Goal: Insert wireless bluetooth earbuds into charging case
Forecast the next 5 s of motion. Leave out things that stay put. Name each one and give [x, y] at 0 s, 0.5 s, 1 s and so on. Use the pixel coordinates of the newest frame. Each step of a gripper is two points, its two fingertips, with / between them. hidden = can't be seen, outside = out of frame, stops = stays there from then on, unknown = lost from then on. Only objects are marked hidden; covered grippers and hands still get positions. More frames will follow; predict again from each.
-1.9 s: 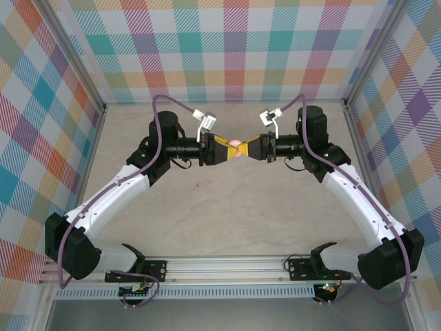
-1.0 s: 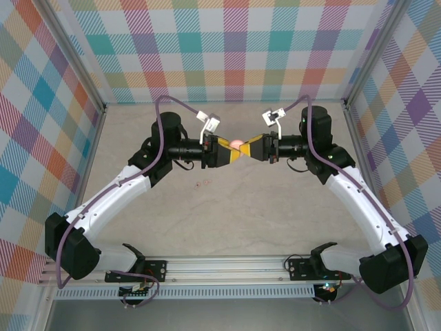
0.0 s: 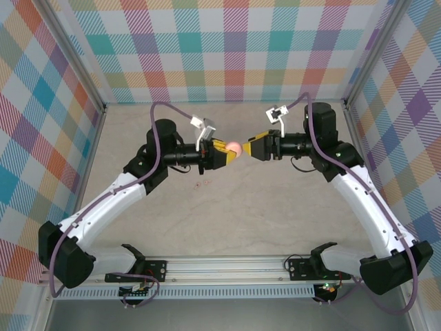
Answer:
pink round charging case: [234, 150] [234, 151] [234, 152] [232, 153] [226, 155] [220, 156] [216, 157] [214, 158] stops
robot's left gripper: [233, 150]/[234, 153] [230, 147]/[232, 152] [233, 150]/[234, 155] [233, 155]/[235, 160] [229, 151]/[231, 156] [218, 155]/[220, 160] [213, 159]/[215, 164] [211, 160]/[213, 165] stops
robot's right gripper: [245, 144]/[251, 139] [240, 151]/[246, 144] [239, 149]/[247, 143] [241, 144]/[251, 139] [249, 137]/[262, 134] [238, 151]/[251, 151] [214, 170]/[225, 169] [202, 177]/[212, 173] [203, 179]/[212, 174] [206, 181]/[212, 176] [211, 178]/[216, 175]

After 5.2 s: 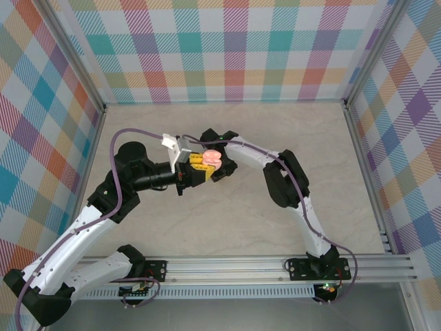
robot's right gripper: [220, 176]/[225, 173] [238, 173]/[245, 172] [237, 175]/[247, 173] [237, 178]/[246, 176] [235, 178]/[244, 177] [237, 171]/[244, 170] [237, 175]/[243, 173] [237, 175]/[243, 173] [238, 174]/[243, 173] [244, 175]/[247, 174] [248, 172]/[252, 173]

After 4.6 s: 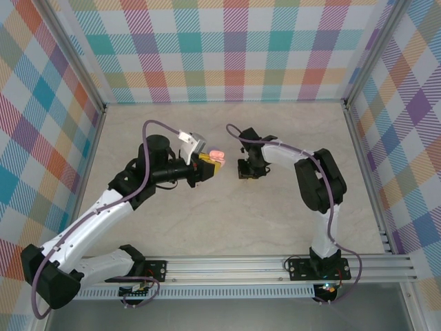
pink round charging case: [217, 159] [209, 158] [216, 159] [225, 160] [227, 161] [227, 160] [227, 159] [227, 156] stops
small pink earbud: [248, 180] hidden hidden [239, 161] [232, 163] [231, 162] [229, 161] hidden hidden hidden hidden
robot's left gripper: [214, 160]/[217, 163] [207, 160]/[210, 161] [214, 161]/[217, 163] [224, 162]/[227, 165] [227, 162]/[229, 165] [228, 161]/[230, 165] [228, 160]/[230, 164] [229, 158]/[231, 161] stops
robot's right gripper: [245, 175]/[249, 175] [248, 169]/[252, 170] [248, 158]/[252, 158] [241, 150]/[245, 149] [235, 148]/[239, 147] [235, 148]/[238, 146] [232, 148]/[236, 147] [231, 149]/[235, 148] stops

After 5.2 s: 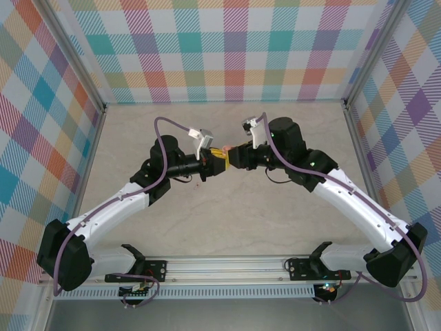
pink round charging case: [227, 153] [227, 153] [227, 152] [226, 152] [225, 152] [221, 152] [214, 151] stops
small pink earbud: hidden hidden hidden [229, 152] [228, 152] [225, 152] [218, 150] stops
small pink earbud: [197, 185] [197, 185] [197, 185] [197, 185] [197, 185] [197, 185] [197, 185] [197, 185] [197, 185] [197, 186] [208, 187]
robot's left gripper: [229, 155]/[231, 158] [229, 155]/[231, 158] [227, 155]/[229, 158] [226, 153]/[228, 157] [225, 154]/[227, 157] [219, 154]/[222, 157] [209, 152]/[212, 155] stops
robot's right gripper: [228, 150]/[235, 147] [227, 150]/[237, 146] [230, 148]/[243, 142] [233, 149]/[246, 145] [236, 148]/[249, 144] [251, 146]/[267, 146] [233, 168]/[246, 169] [206, 179]/[216, 178] [195, 181]/[203, 181] [196, 184]/[204, 183] [202, 183]/[206, 182]

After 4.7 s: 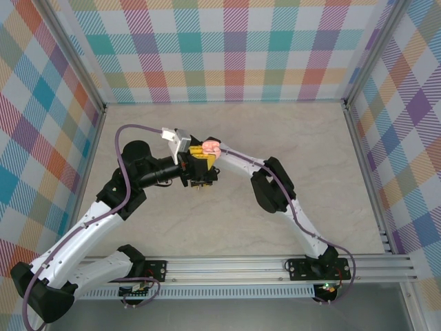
pink round charging case: [211, 150] [212, 150] [213, 151] [214, 151] [214, 152] [214, 152] [214, 152] [213, 151] [213, 151] [213, 159] [218, 166]
small pink earbud: [215, 149] [216, 149] [218, 150] [218, 151] [218, 151] [218, 151] [218, 151] [217, 150] [216, 150] [216, 159] [220, 166]
small pink earbud: [198, 187] [214, 187] [231, 187] [240, 187] [240, 187] [238, 188] [238, 188] [238, 188] [244, 187] [249, 183] [249, 176]
robot's left gripper: [210, 152]/[213, 156] [211, 152]/[213, 156] [212, 152]/[215, 156] [212, 152]/[215, 156] [212, 153]/[215, 157] [213, 153]/[215, 157] [213, 153]/[215, 157] [211, 153]/[214, 156] [211, 153]/[214, 156] [211, 160]/[215, 161] [217, 170]/[220, 171]
robot's right gripper: [198, 183]/[204, 183] [214, 182]/[218, 182] [242, 183]/[246, 183] [239, 181]/[246, 180] [240, 183]/[247, 182] [238, 183]/[244, 182] [239, 183]/[244, 182] [239, 183]/[243, 182] [245, 182]/[248, 182] [252, 180]/[255, 180] [250, 171]/[252, 171]

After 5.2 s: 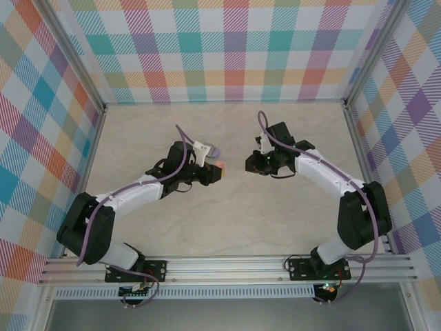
pink round charging case: [220, 168] [226, 169] [228, 169] [231, 169] [233, 169] [233, 169] [233, 168] [233, 166] [232, 165] [229, 161] [229, 159]
small pink earbud: [223, 168] [229, 169] [232, 169] [234, 169] [236, 170] hidden hidden hidden [236, 165] [233, 161] [233, 159]
small pink earbud: [247, 172] [240, 165] [238, 167] [235, 169] [233, 170] [232, 170] [231, 169] hidden [230, 164] [226, 160] [226, 159]
robot's left gripper: [219, 170]/[222, 171] [225, 171]/[228, 174] [232, 174]/[234, 178] [232, 170]/[234, 174] [232, 171]/[234, 174] [232, 171]/[234, 174] [232, 170]/[234, 173] [233, 169]/[235, 172] [233, 168]/[234, 171] [227, 163]/[228, 167] [227, 161]/[228, 165]
robot's right gripper: [248, 167]/[251, 168] [242, 158]/[245, 158] [237, 157]/[239, 157] [238, 159]/[240, 158] [236, 160]/[239, 160] [235, 161]/[238, 160] [233, 161]/[237, 160] [231, 162]/[237, 160] [240, 154]/[249, 152] [251, 154]/[256, 154] [238, 156]/[241, 156]

